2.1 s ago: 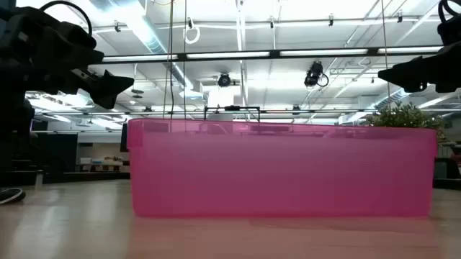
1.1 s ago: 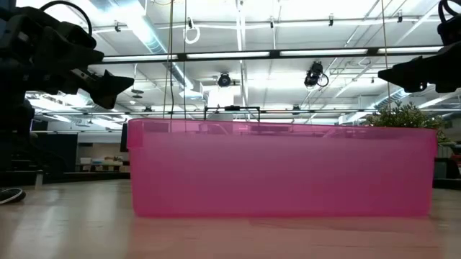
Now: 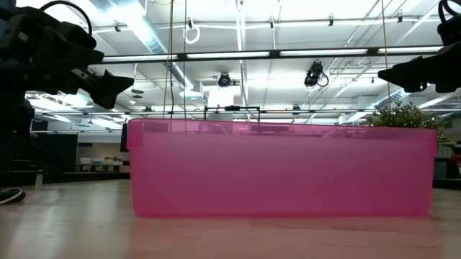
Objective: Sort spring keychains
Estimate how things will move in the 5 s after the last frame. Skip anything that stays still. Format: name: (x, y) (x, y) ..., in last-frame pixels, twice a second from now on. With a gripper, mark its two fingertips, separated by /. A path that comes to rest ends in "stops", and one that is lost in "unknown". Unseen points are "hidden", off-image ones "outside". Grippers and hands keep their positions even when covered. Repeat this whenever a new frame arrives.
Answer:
left gripper: (134, 81)/(133, 79) (134, 81)/(133, 79) (134, 81)/(133, 79) (134, 82)/(133, 79) (131, 62)/(129, 60) (122, 13)/(120, 11) outside outside outside outside outside

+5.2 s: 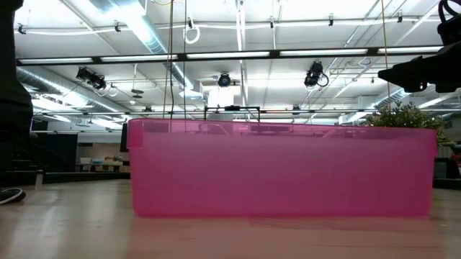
left gripper: outside outside outside outside outside outside (96, 39)/(99, 39) (87, 35)/(91, 35) (71, 27)/(76, 27) (83, 23)/(87, 23) (101, 26)/(105, 25)

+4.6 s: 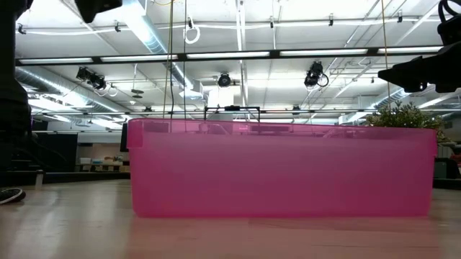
left gripper: (86, 22)/(90, 22) (105, 27)/(109, 26) (78, 37)/(82, 37) (49, 65)/(53, 65) (17, 84)/(22, 84) (7, 92)/(12, 92) (2, 89)/(7, 89) (3, 93)/(8, 93) (8, 109)/(14, 109) (10, 117)/(16, 117) (4, 119)/(10, 118)

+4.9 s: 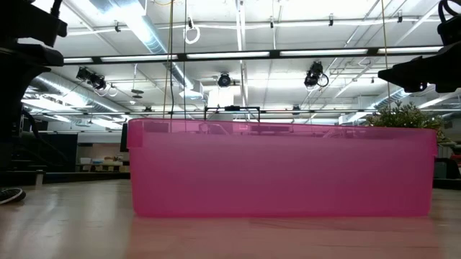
left gripper: (5, 120)/(12, 119) (0, 112)/(6, 112) outside outside outside (0, 168)/(1, 167) (0, 168)/(1, 167) (0, 168)/(1, 167) (0, 170)/(5, 166) (0, 171)/(10, 165) (0, 171)/(10, 165)

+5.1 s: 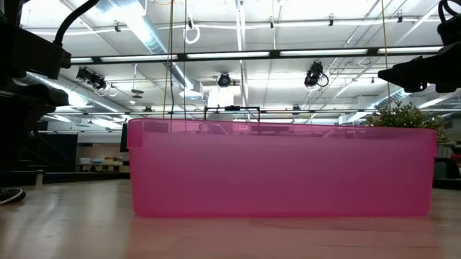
left gripper: (0, 171)/(10, 165) (0, 175)/(12, 169) (0, 180)/(15, 174) (0, 188)/(15, 181) (0, 194)/(14, 187) (0, 194)/(14, 187) (0, 195)/(15, 188) (0, 195)/(15, 189) (0, 196)/(16, 190) (0, 199)/(17, 193) (0, 201)/(18, 196)

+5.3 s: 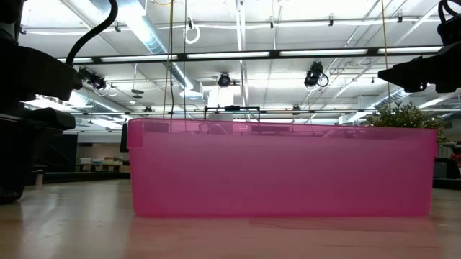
black spring keychain: (4, 196) (4, 196) (4, 196) (4, 196) (3, 196) (1, 200) (1, 199) (1, 199) (15, 194) (36, 131) (58, 54)
left gripper: (0, 201)/(17, 196) (0, 201)/(17, 196) (0, 201)/(17, 196) (0, 201)/(16, 196) (0, 201)/(8, 197) (0, 199)/(0, 197) (0, 199)/(0, 197) (0, 199)/(0, 197) (3, 194)/(9, 192) (23, 130)/(30, 128) (48, 52)/(54, 51)

